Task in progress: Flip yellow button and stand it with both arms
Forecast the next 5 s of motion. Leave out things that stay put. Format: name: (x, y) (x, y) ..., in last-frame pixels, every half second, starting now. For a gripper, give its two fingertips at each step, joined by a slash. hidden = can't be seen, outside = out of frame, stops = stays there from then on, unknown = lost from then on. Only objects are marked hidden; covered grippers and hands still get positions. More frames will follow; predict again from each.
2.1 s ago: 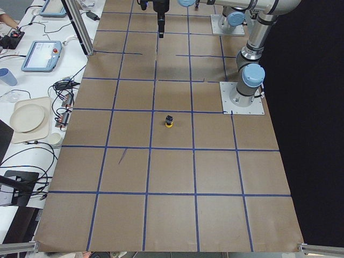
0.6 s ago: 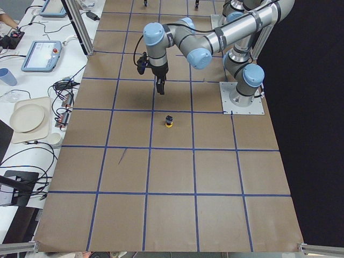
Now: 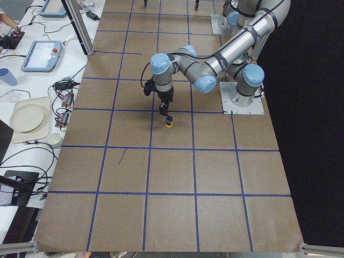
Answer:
yellow push button with black body: (169, 121) (169, 121) (169, 121) (168, 120) (166, 116) (164, 113) (163, 111) hidden hidden hidden hidden
robot's left gripper: (167, 115)/(171, 102) (169, 122)/(175, 110) (166, 125)/(173, 114) (168, 125)/(174, 115) (170, 124)/(174, 116) (168, 121)/(170, 117) (165, 100)/(167, 95) (163, 63)/(165, 57) (164, 20)/(164, 13) outside outside

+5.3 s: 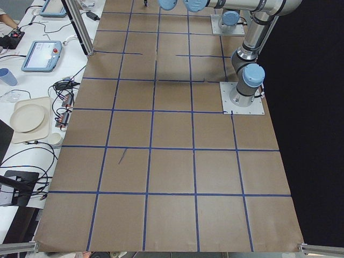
robot's left gripper: outside outside outside outside outside outside outside outside outside outside (156, 3)/outside

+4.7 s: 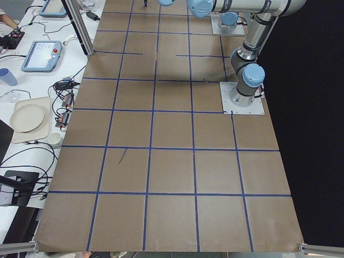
robot's left gripper: outside (155, 8)/outside (160, 9)/outside (169, 21)/(166, 4) (172, 37)/(171, 24) (170, 39)/(170, 30) (165, 37)/(166, 26) (159, 33)/(162, 23) stops
robot's right gripper: outside outside outside outside outside (164, 1)/outside (166, 4)/(165, 2) (167, 5)/(167, 3) (168, 5)/(167, 3) (168, 6)/(167, 2) (169, 4)/outside

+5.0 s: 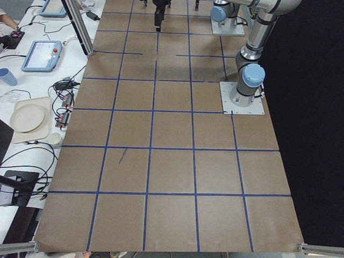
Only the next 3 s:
robot's right gripper: (169, 4)/outside outside outside outside outside outside outside

